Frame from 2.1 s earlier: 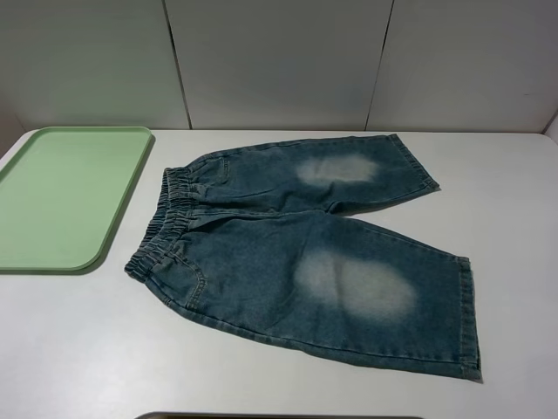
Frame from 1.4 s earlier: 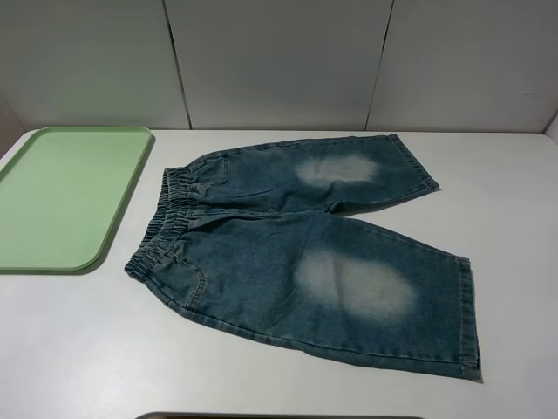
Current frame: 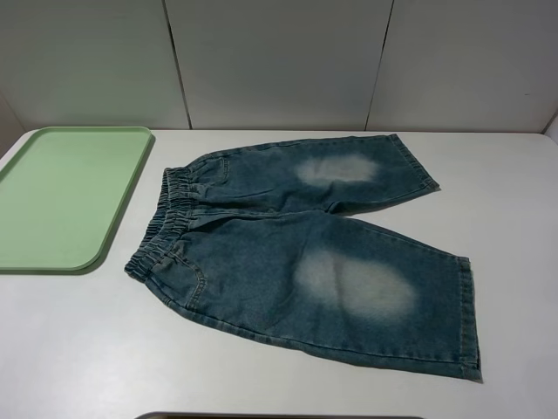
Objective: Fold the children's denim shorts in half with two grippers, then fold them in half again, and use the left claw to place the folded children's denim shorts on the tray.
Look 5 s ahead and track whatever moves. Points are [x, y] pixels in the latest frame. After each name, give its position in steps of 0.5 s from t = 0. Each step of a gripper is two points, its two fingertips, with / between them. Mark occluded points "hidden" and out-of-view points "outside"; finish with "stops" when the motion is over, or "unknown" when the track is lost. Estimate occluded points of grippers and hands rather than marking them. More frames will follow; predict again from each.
left gripper: outside outside outside outside [48, 258]/[35, 161] [104, 273]/[99, 172] [144, 287]/[149, 195] [155, 287]/[160, 196] [160, 284]/[164, 192] [163, 282]/[166, 189] [167, 279]/[167, 187]
right gripper: outside outside outside [540, 241]/[553, 231] [491, 279]/[535, 241] [476, 318]/[510, 264] [467, 343]/[491, 285] [465, 357]/[482, 295] [463, 369]/[474, 304] [460, 381]/[460, 313] [454, 385]/[450, 318]

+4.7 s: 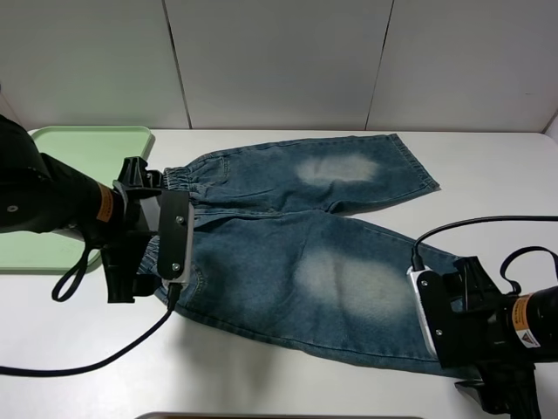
blue denim shorts: [314, 249] [314, 249] [314, 249] [311, 247] [310, 247] [310, 247] [310, 247] [310, 247] [310, 247] [310, 245] [302, 240]
left gripper: [165, 280]/[166, 189] [169, 278]/[168, 186] [166, 279]/[166, 188] [145, 282]/[146, 191] [126, 291]/[143, 212] [130, 299]/[155, 228] [147, 297]/[166, 227] [157, 287]/[168, 220] [163, 272]/[170, 222] [166, 257]/[168, 242] [173, 266]/[174, 257]
right gripper: [456, 384]/[453, 316] [453, 385]/[448, 319] [447, 363]/[444, 328] [434, 337]/[432, 325] [429, 331]/[428, 322] [429, 330]/[428, 321] [428, 329]/[427, 320] [425, 327]/[425, 318] [424, 326]/[423, 317] [424, 326]/[423, 317] [397, 301]/[397, 292]

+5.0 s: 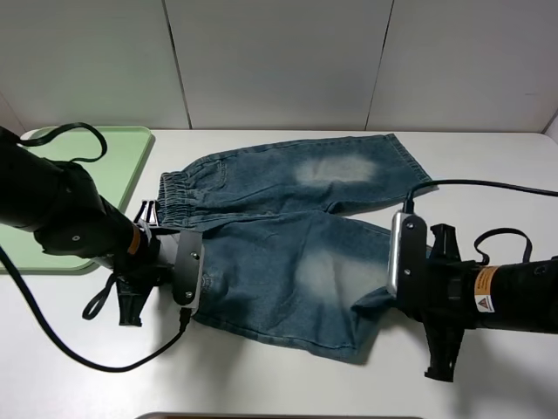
blue denim shorts: [301, 239] [300, 222] [296, 201] [294, 182] [279, 170] [283, 180] [280, 178] [279, 173] [273, 175] stops
left gripper: [173, 267]/[174, 258] [187, 245]/[185, 237] [188, 222]/[185, 214] [167, 198]/[166, 190] [144, 173]/[143, 166] [159, 194]/[158, 187] [158, 188]/[157, 180] [155, 180]/[155, 171] [152, 174]/[155, 149] [140, 121]/[146, 88] [71, 30]/[85, 0]
right gripper: [394, 299]/[395, 290] [398, 250]/[399, 241] [394, 187]/[395, 178] [373, 158]/[374, 150] [371, 150]/[371, 143] [367, 162]/[367, 155] [361, 159]/[361, 152] [350, 138]/[352, 132] [349, 140]/[353, 122] [366, 115]/[370, 92] [391, 36]/[387, 16]

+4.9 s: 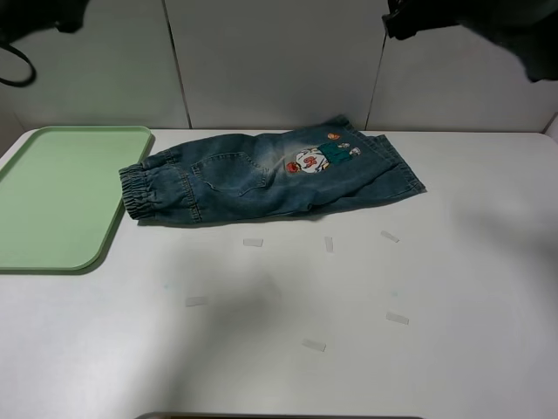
right gripper: [391, 36]/[387, 16] outside outside outside outside outside outside [482, 105]/[546, 124] [403, 118]/[493, 131] [372, 122]/[432, 109] [390, 127]/[440, 123]

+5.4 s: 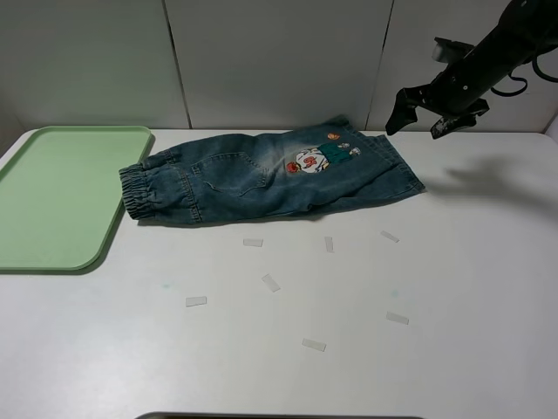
blue denim shorts: [272, 175] [272, 175] [272, 175] [272, 175] [273, 176] [290, 177] [324, 174] [346, 174] [321, 181] [301, 186] [292, 188]
right gripper: [389, 133]/[434, 136] [387, 136]/[429, 140] [379, 151]/[419, 157] [366, 154]/[403, 160] [357, 162]/[381, 166] [384, 166]/[390, 166] [399, 142]/[405, 142] [398, 124]/[405, 124] [328, 135]/[346, 134] [262, 144]/[293, 143] [240, 146]/[292, 137]

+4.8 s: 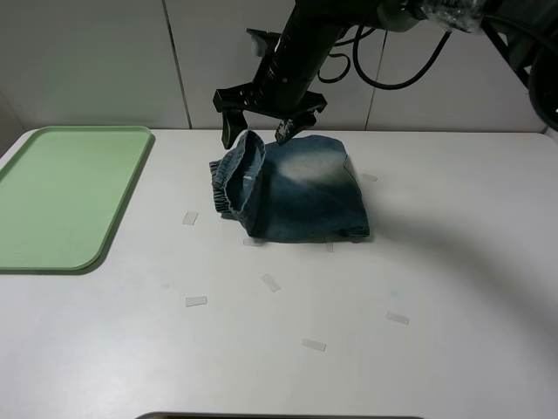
right gripper: [228, 147]/[280, 142] [259, 146]/[310, 130] [342, 121]/[400, 100] [327, 167]/[383, 155] [289, 187]/[343, 182] [269, 188]/[322, 182] [248, 188]/[300, 182] [225, 188]/[277, 181] [195, 187]/[251, 179] [166, 185]/[224, 176] [243, 176]/[293, 159]

